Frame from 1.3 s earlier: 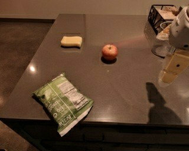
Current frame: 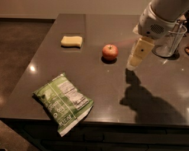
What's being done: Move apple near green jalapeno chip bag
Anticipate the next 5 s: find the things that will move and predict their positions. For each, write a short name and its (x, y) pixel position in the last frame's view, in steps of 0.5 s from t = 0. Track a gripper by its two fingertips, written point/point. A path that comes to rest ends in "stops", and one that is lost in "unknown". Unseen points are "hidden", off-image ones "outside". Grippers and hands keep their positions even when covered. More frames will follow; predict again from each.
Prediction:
red apple: (110, 53) (110, 53) (110, 53) (110, 53) (110, 53) (110, 53) (108, 54) (105, 56) (99, 63) (95, 70) (91, 75)
robot gripper: (130, 69)/(134, 31) (118, 65)/(128, 35) (110, 61)/(120, 39) (105, 62)/(116, 41) (101, 62)/(112, 44) (104, 60)/(110, 47) (104, 60)/(109, 49) (101, 63)/(106, 51) (97, 71)/(101, 58) (94, 78)/(96, 64) (91, 84)/(93, 68)

